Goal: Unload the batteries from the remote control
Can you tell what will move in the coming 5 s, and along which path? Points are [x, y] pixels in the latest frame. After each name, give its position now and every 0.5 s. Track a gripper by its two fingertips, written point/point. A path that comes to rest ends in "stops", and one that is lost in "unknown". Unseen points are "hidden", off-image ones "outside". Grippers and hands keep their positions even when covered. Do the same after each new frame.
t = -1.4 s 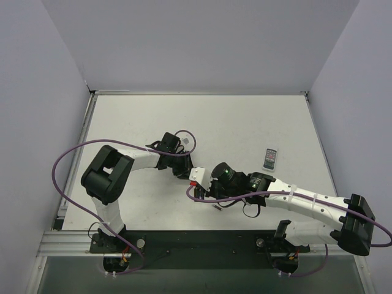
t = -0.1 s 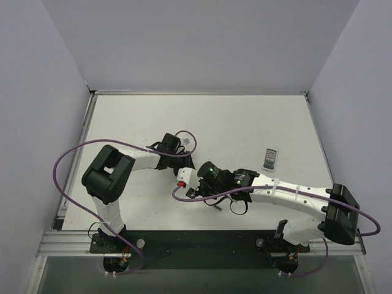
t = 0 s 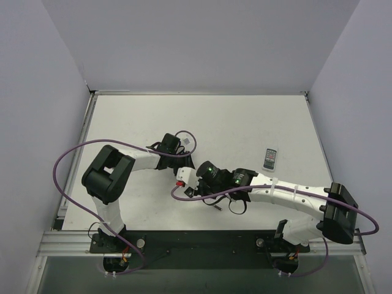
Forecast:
thin clear-handled screwdriver: hidden hidden hidden hidden hidden [207, 202] [213, 197] [220, 185] [223, 177] [223, 175] hidden
small dark battery: hidden hidden hidden [205, 176] [205, 185] [206, 192] [209, 181] [209, 174] stops
robot's left gripper: [196, 179]/[199, 178] [195, 178]/[198, 177] [185, 182]/[189, 181] [192, 191]/[194, 191] [201, 168]/[204, 168] [200, 170]/[203, 170] [190, 176]/[193, 176] [189, 182]/[192, 182] [196, 167]/[199, 166] [198, 174]/[200, 174] [199, 175]/[201, 175]
robot's right gripper: [202, 190]/[203, 186] [212, 194]/[213, 191] [219, 188]/[220, 185] [229, 180]/[231, 178] [226, 192]/[229, 189] [217, 209]/[219, 207] [221, 202]/[223, 200] [226, 196]/[228, 193] [230, 181]/[233, 179] [227, 184]/[229, 182] [226, 184]/[228, 182]

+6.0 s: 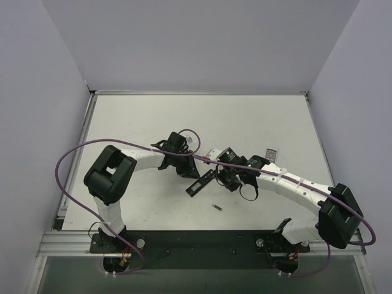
small dark battery: [209, 175] [209, 175] [209, 175] [209, 174] [208, 174] [208, 174] [208, 174] [208, 174] [209, 174] [208, 174] [201, 173]
robot's left gripper: [198, 177]/[199, 177] [198, 177]/[200, 177] [198, 177]/[200, 177] [198, 177]/[200, 177] [198, 178]/[200, 177] [198, 177]/[199, 177] [202, 168]/[204, 167] [204, 169]/[206, 169] [204, 171]/[205, 170] [204, 170]/[205, 170] [198, 168]/[200, 167]
robot's right gripper: [227, 186]/[229, 184] [227, 188]/[229, 186] [225, 190]/[228, 188] [223, 192]/[226, 191] [222, 196]/[225, 195] [221, 196]/[224, 194] [221, 196]/[224, 194] [221, 197]/[224, 195] [221, 199]/[224, 198] [221, 199]/[224, 197] [215, 194]/[218, 192]

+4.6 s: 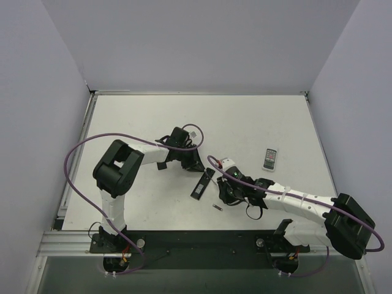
white remote control: [270, 159] [270, 159] [270, 159] [270, 159] [270, 159] hidden hidden hidden [270, 159] [270, 159] [243, 144]
thin clear-handled screwdriver: [215, 183] [215, 179] [215, 175] [258, 148] hidden hidden hidden hidden [243, 167] stops
small dark battery: [208, 173] [199, 173] [190, 173] stops
robot's left gripper: [203, 170]/[205, 170] [193, 166]/[195, 166] [183, 164]/[186, 164] [182, 152]/[195, 150] [187, 158]/[201, 159] [177, 154]/[191, 155] [172, 154]/[186, 155] [169, 154]/[183, 154] [170, 155]/[184, 155] [170, 155]/[183, 154] [183, 155]/[193, 153]
robot's right gripper: [220, 197]/[223, 195] [215, 194]/[218, 192] [217, 191]/[220, 189] [254, 160]/[257, 161] [269, 157]/[272, 157] [242, 174]/[245, 174] [242, 178]/[248, 179] [260, 153]/[276, 157] [261, 154]/[279, 158] [265, 158]/[276, 161] [241, 142]/[250, 145]

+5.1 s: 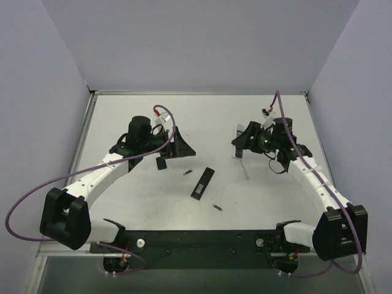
white remote control: [239, 142] [212, 141] [212, 140] [207, 140] [205, 154] hidden hidden hidden [206, 165] stops
white battery cover: hidden [213, 126] [213, 125] [208, 125] [211, 146] hidden hidden hidden [216, 157] stops
robot's left gripper: [186, 154]/[195, 153] [205, 153]/[209, 155] [214, 153]/[214, 153] [207, 150]/[212, 152] [194, 166]/[205, 173] [194, 171]/[204, 180] [194, 173]/[204, 182] [194, 175]/[203, 184] [195, 175]/[204, 184] [199, 176]/[208, 184] [197, 177]/[207, 186]
robot's right gripper: [234, 143]/[242, 145] [210, 143]/[214, 143] [208, 143]/[211, 144] [213, 142]/[222, 143] [220, 148]/[235, 147] [212, 153]/[225, 152] [206, 157]/[215, 156] [208, 159]/[211, 159] [211, 159]/[213, 159] [215, 159]/[218, 159] [217, 156]/[220, 156]

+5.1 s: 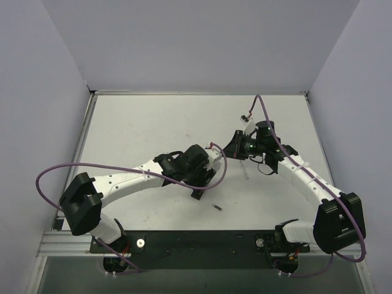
white remote control: [209, 167] [209, 167] [209, 167] hidden hidden hidden hidden hidden [173, 198] stops
robot's left gripper: [195, 179]/[204, 188] [195, 180]/[204, 189] [195, 180]/[204, 189] [194, 180]/[203, 189] [191, 183]/[200, 192] [180, 191]/[189, 200] [171, 188]/[178, 199] [168, 191]/[171, 203] [163, 192]/[164, 204] [165, 193]/[164, 205] [166, 182]/[167, 201]
robot's right gripper: [219, 154]/[220, 154] [216, 156]/[224, 156] [214, 161]/[218, 161] [216, 159]/[218, 159] [221, 151]/[223, 151] [222, 155]/[224, 156] [222, 155]/[228, 157] [227, 148]/[234, 149] [233, 155]/[241, 155] [241, 165]/[251, 165] [242, 173]/[251, 173]

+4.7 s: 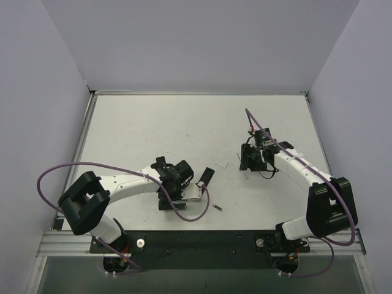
thin clear-handled screwdriver: [243, 167] [243, 167] [238, 167] [219, 165] [197, 166] [188, 170] [188, 170] [187, 167] [185, 161] [186, 163] [192, 168]
robot's left gripper: [165, 189]/[165, 207] [169, 164]/[176, 184] [170, 148]/[186, 157] [165, 149]/[181, 151] [183, 152]/[190, 153] [187, 152]/[192, 152] [185, 154]/[185, 154] [180, 153]/[180, 153] [174, 147]/[174, 147] [174, 150]/[174, 150] [173, 155]/[174, 147]
robot's right gripper: [241, 169]/[251, 170] [242, 171]/[249, 172] [240, 173]/[243, 173] [220, 168]/[222, 168] [199, 178]/[200, 177] [189, 178]/[190, 177] [188, 180]/[190, 179] [193, 177]/[199, 166] [188, 173]/[194, 162] [185, 172]/[190, 163] [187, 165]/[189, 162]

